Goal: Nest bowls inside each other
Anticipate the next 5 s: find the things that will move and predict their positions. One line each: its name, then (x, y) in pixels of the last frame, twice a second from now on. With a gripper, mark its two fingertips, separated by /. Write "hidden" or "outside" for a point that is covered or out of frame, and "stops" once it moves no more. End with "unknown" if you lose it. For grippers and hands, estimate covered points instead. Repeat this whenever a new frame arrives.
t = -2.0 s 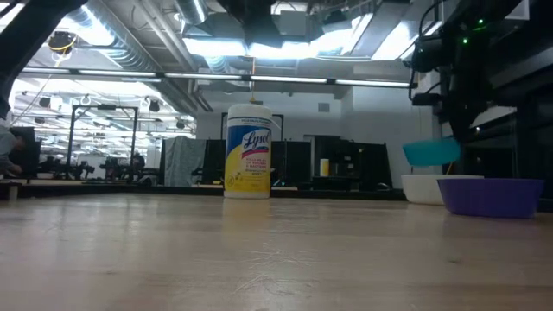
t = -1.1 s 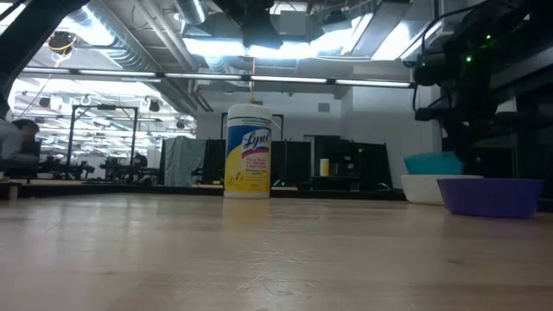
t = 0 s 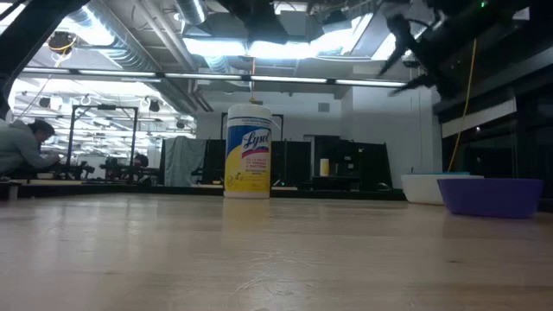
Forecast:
teal bowl: (441, 185) (441, 185) (441, 185) (441, 185) (441, 185) (450, 185) (459, 184) (461, 184) (454, 186) stops
purple bowl: (490, 198) (490, 198) (490, 198) (490, 198) (493, 197) (461, 182) (429, 167) (406, 147) (397, 119) (445, 125) (459, 150)
robot's left gripper: (287, 42)/(289, 37) (299, 28)/(301, 22) (307, 20)/(310, 13) (307, 20)/(310, 13) (307, 20)/(309, 14) (306, 21)/(309, 15) (306, 20)/(308, 13) (301, 25)/(302, 19) stops
robot's right gripper: (379, 82)/(392, 99) (423, 111)/(441, 128) (467, 135)/(485, 148) (468, 176)/(488, 189) (461, 193)/(465, 195) (351, 118)/(351, 118) (383, 140)/(383, 140) (373, 133)/(373, 133) (376, 110)/(376, 110) (417, 104)/(417, 104) (432, 142)/(432, 142)

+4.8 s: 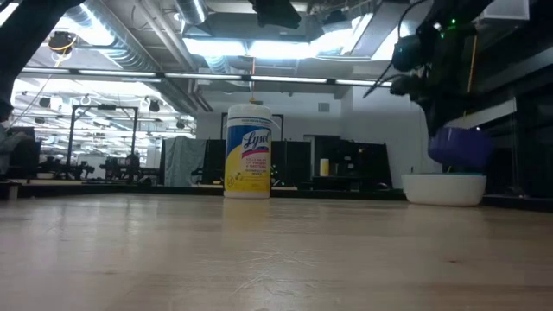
purple bowl: (461, 148) (457, 154) (455, 161) (453, 169) (448, 169) (451, 177) (454, 182) stops
robot's left gripper: (299, 27)/(300, 21) (299, 27)/(300, 21) (298, 29)/(300, 23) (296, 31)/(298, 26) (295, 32)/(297, 26) (295, 32)/(297, 26) (295, 32)/(297, 26) (304, 5)/outside outside outside outside
robot's right gripper: (435, 136)/(435, 136) (432, 142)/(432, 142) (429, 153)/(429, 153) (431, 162)/(431, 162) (413, 154)/(430, 157) (427, 156)/(444, 156) (422, 151)/(437, 152) (304, 22)/(309, 38) outside outside outside

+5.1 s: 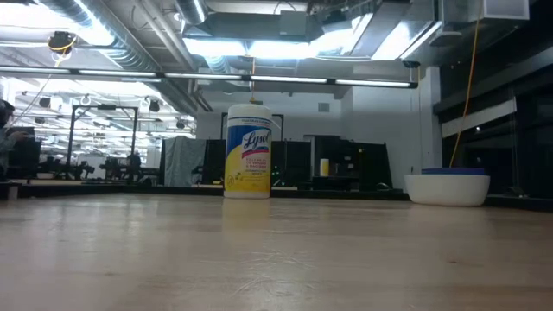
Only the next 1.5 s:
robot's right gripper: outside outside outside (450, 21)/(444, 30)

